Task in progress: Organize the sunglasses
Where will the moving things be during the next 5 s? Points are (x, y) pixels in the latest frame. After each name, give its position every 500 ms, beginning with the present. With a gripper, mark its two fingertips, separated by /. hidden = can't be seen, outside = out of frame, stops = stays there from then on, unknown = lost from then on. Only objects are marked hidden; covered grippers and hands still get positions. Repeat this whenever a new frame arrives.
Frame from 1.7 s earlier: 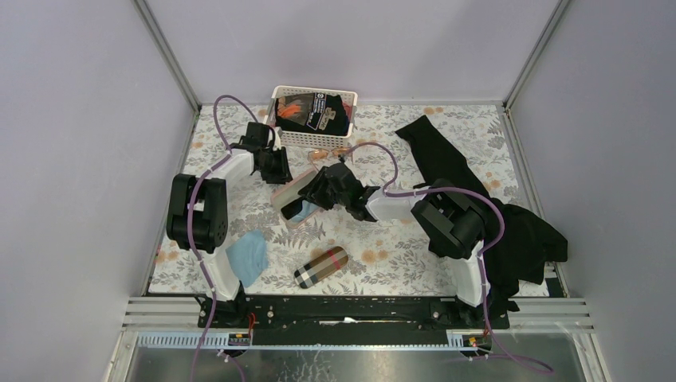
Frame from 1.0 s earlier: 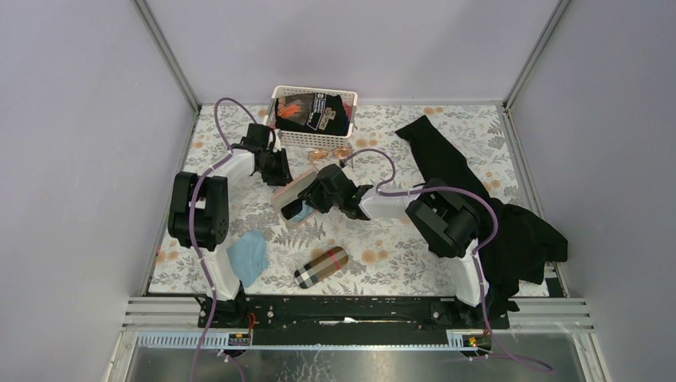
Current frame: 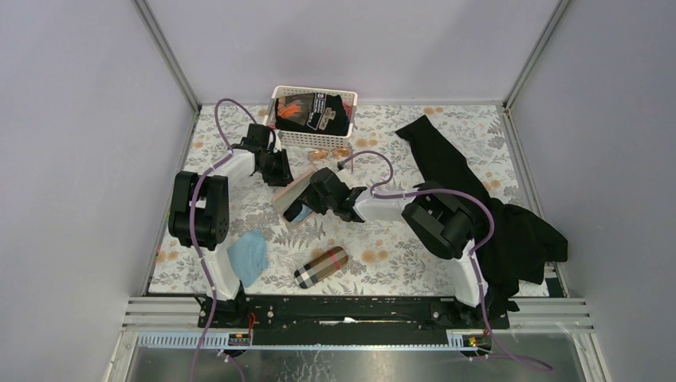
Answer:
robot's right gripper: (301, 198)/(304, 200) (302, 199)/(304, 200) (297, 197)/(303, 202) (296, 198)/(306, 205) (291, 200)/(304, 209) (290, 202)/(301, 210) (292, 203)/(303, 210) (294, 203)/(305, 210) (297, 207)/(308, 214) stops

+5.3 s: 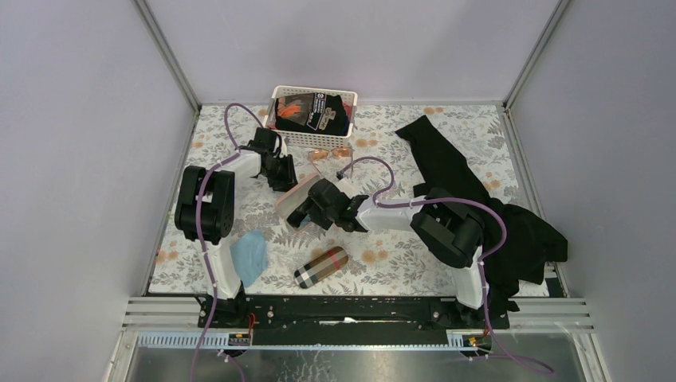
robot's left gripper: (293, 190)/(299, 188) (293, 190)/(299, 188) (291, 184)/(297, 182) (288, 182)/(295, 181) (285, 194)/(292, 192) (285, 191)/(290, 189) (295, 193)/(295, 193) (308, 197)/(308, 197) (306, 197)/(308, 196) (302, 200)/(327, 199) (297, 212)/(323, 211)
robot's right gripper: (299, 208)/(312, 218) (309, 206)/(321, 212) (342, 213)/(342, 213) (327, 212)/(327, 212) (329, 195)/(330, 195) (332, 207)/(335, 207) (329, 206)/(331, 207) (326, 208)/(328, 209) (332, 207)/(335, 208) (350, 201)/(365, 204) (354, 207)/(370, 211)

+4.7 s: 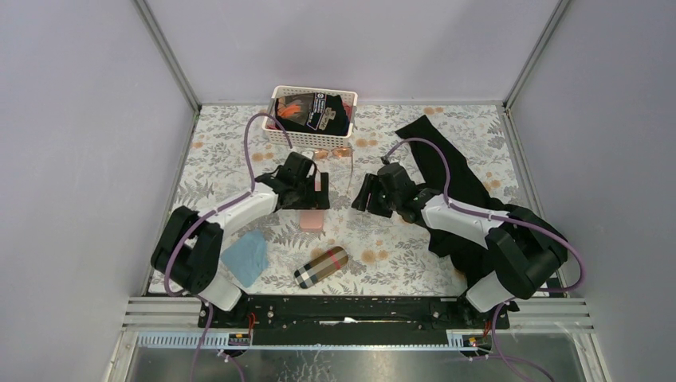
pink glasses case: (314, 208) (291, 194) (268, 180) (256, 170) stops
plaid glasses case: (321, 267) (321, 267) (321, 267) (321, 267) (321, 267) (321, 267) (321, 267) (321, 267) (323, 268) (326, 262) (328, 252)
robot's left gripper: (301, 205)/(328, 205) (298, 209)/(322, 208) (272, 186)/(292, 183) (241, 172)/(263, 164) (226, 161)/(253, 150) (248, 220)/(274, 206) (260, 244)/(285, 229) (275, 251)/(294, 243) (306, 253)/(334, 262) (310, 264)/(333, 279) (323, 254)/(340, 260)
robot's right gripper: (353, 204)/(368, 208) (356, 210)/(371, 213) (358, 205)/(373, 208) (363, 207)/(379, 209) (370, 205)/(385, 208) stops

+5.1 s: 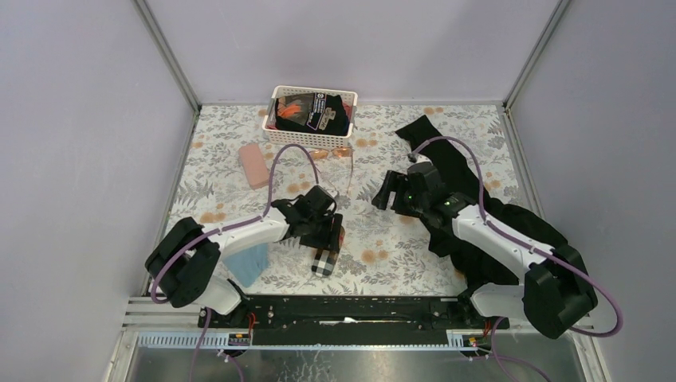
plaid glasses case: (328, 249) (330, 246) (330, 243) (341, 220) (350, 203) (352, 195) (350, 193) (348, 195) (345, 197) (338, 215) (338, 233)
robot's left gripper: (322, 248)/(339, 251) (316, 240)/(340, 244) (323, 240)/(341, 243) (338, 218)/(353, 216) (356, 200)/(362, 194) (358, 190)/(360, 183) (356, 190)/(358, 182) (354, 190)/(357, 183) (349, 195)/(354, 189) (336, 207)/(347, 201) (329, 241)/(347, 238)
robot's right gripper: (373, 201)/(395, 206) (383, 207)/(404, 215) (380, 209)/(400, 217) (366, 212)/(378, 216) (366, 199)/(361, 203) (362, 199)/(356, 206) (351, 200)/(345, 207) (348, 199)/(345, 203) (348, 200)/(343, 206) (363, 190)/(373, 198) (378, 211)/(398, 217)

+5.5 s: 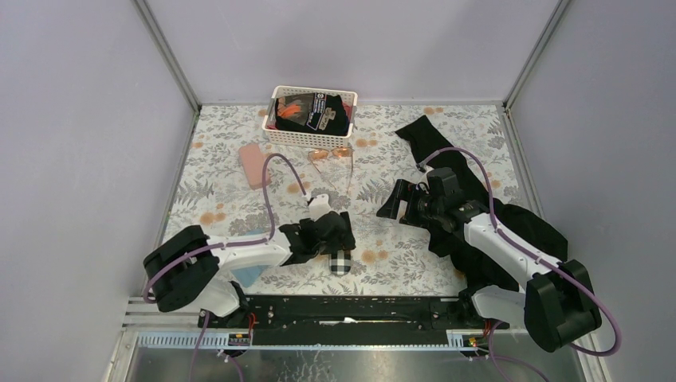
plaid glasses case: (340, 247) (341, 233) (338, 208) (346, 196) (351, 193) (350, 192) (349, 197) stops
robot's left gripper: (326, 244)/(353, 240) (336, 244)/(350, 243) (334, 203)/(347, 197) (357, 192)/(360, 185) (357, 184)/(357, 177) (355, 187)/(354, 179) (355, 190)/(357, 178) (353, 195)/(360, 184) (350, 196)/(357, 187) (349, 197)/(355, 190) (345, 193)/(348, 185)
robot's right gripper: (378, 214)/(399, 220) (378, 214)/(398, 220) (372, 208)/(390, 213) (370, 198)/(370, 203) (354, 202)/(351, 205) (346, 197)/(343, 202) (347, 203)/(343, 208) (346, 210)/(343, 213) (346, 213)/(345, 216) (346, 211)/(343, 216) (351, 202)/(348, 211)

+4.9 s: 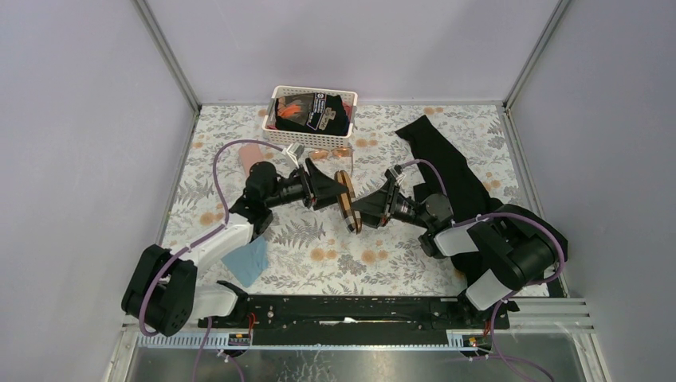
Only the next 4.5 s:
plaid glasses case: (348, 202) (348, 197) (350, 194) (350, 193) (351, 192) (351, 192) (350, 192) (350, 192) (350, 192) (374, 207)
robot's left gripper: (345, 194)/(349, 187) (345, 192)/(347, 184) (343, 191)/(345, 186) (342, 191)/(344, 186) (342, 193)/(343, 189) (342, 199)/(343, 197) (343, 200)/(345, 197) (343, 198)/(345, 195) (342, 194)/(344, 193) (360, 209)/(362, 209)
robot's right gripper: (350, 204)/(347, 212) (354, 196)/(349, 207) (357, 190)/(351, 202) (358, 189)/(352, 201) (360, 186)/(353, 199) (360, 181)/(353, 195) (359, 184)/(352, 198) (358, 192)/(352, 209) (362, 207)/(377, 215) (393, 218)/(418, 223)

